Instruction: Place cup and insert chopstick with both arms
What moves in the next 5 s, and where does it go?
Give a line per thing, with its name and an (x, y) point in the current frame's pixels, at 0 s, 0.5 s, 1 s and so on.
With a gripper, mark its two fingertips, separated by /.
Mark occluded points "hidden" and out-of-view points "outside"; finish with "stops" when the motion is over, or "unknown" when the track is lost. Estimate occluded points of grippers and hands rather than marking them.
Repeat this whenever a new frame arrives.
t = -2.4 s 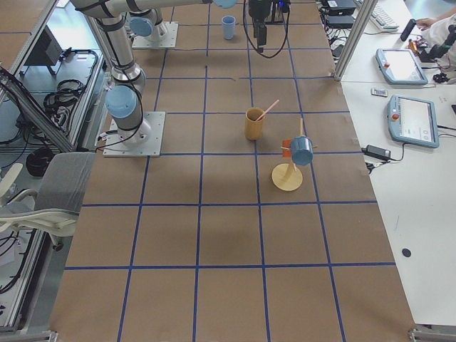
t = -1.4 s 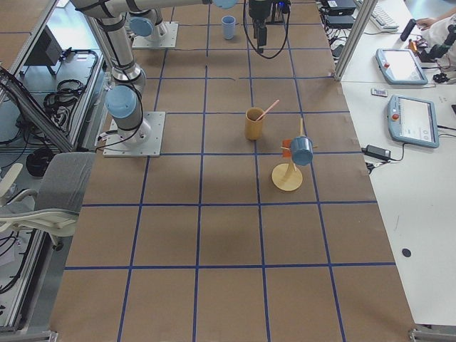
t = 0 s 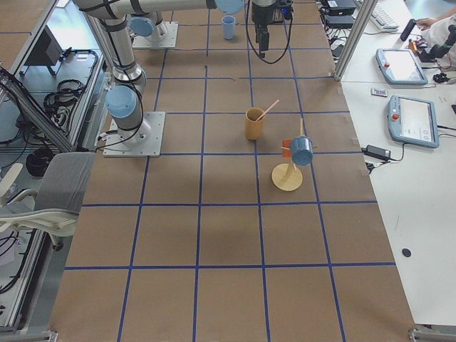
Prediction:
light blue cup: (228, 27) hidden hidden hidden hidden (237, 26) hidden hidden hidden (276, 68) (276, 68)
pink chopstick: (264, 113) (264, 113) (264, 113) (264, 113) (264, 113) (264, 114) (263, 115) (266, 105) (272, 90) (277, 77) (282, 65)
right gripper: (262, 58)/(262, 54) (271, 79)/(270, 75) (277, 96)/(275, 92) (276, 102)/(274, 98) (274, 108)/(272, 103) (273, 110)/(271, 106) (272, 108)/(271, 105) (275, 95)/(275, 92) (280, 77)/(279, 75) (284, 63)/(283, 61) (287, 51)/(287, 49)
left gripper: outside outside (231, 21)/(235, 21) (233, 21)/(237, 21) (236, 22)/(238, 22) (244, 26)/(246, 26) (260, 36)/(263, 36) (268, 44)/(271, 44) (272, 52)/(275, 52) (274, 57)/(278, 57) outside

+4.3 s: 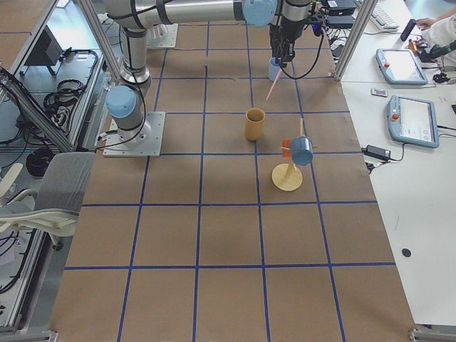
pink chopstick: (275, 82) (280, 70) (284, 59) (286, 52) (282, 51) (280, 55) (277, 59) (280, 62) stops
right gripper: (282, 68)/(281, 66) (286, 56)/(285, 54) (289, 44)/(289, 42) (289, 38)/(289, 36) (285, 38)/(284, 36) (282, 42)/(281, 39) (280, 47)/(279, 45) (283, 42)/(282, 39) (283, 42)/(282, 38) (277, 54)/(276, 50) (270, 61)/(270, 58)

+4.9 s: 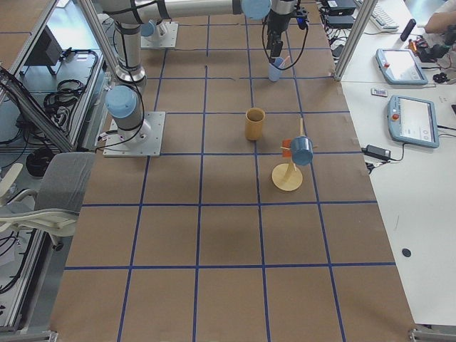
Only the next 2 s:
right gripper: (272, 63)/(271, 59) (266, 57)/(265, 54) (260, 52)/(259, 49) (254, 48)/(254, 44) (255, 47)/(255, 43)

